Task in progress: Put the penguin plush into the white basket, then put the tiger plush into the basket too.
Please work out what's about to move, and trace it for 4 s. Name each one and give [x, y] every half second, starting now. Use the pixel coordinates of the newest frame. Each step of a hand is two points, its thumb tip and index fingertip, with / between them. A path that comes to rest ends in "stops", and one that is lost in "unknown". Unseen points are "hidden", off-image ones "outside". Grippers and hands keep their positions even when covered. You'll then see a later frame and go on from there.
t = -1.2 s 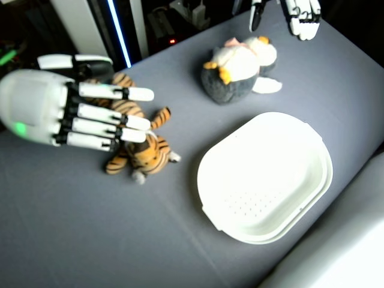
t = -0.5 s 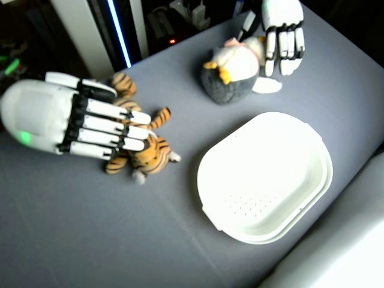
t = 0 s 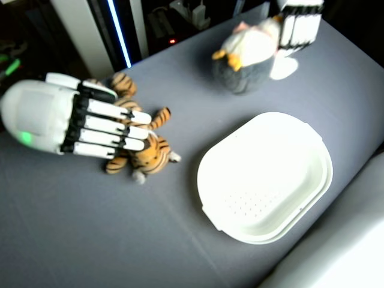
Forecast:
gray and white penguin plush: [252, 56] [279, 91] [300, 118] stops
orange striped tiger plush: [132, 128] [132, 128] [132, 128] [135, 128] [137, 128] [163, 133] [226, 145] [243, 155] [249, 166]
left robot hand: [116, 97]/[150, 119] [116, 97]/[150, 118] [117, 98]/[151, 117] [122, 102]/[154, 116] [128, 105]/[157, 115] [156, 108]/[185, 111] [219, 112]/[250, 104] [199, 92]/[233, 79] [159, 65]/[195, 51]
right robot hand: [262, 26]/[281, 54] [279, 58]/[311, 82] [290, 80]/[333, 101] [281, 65]/[324, 78] [271, 50]/[314, 56] [266, 42]/[307, 43] [269, 43]/[304, 44] outside outside

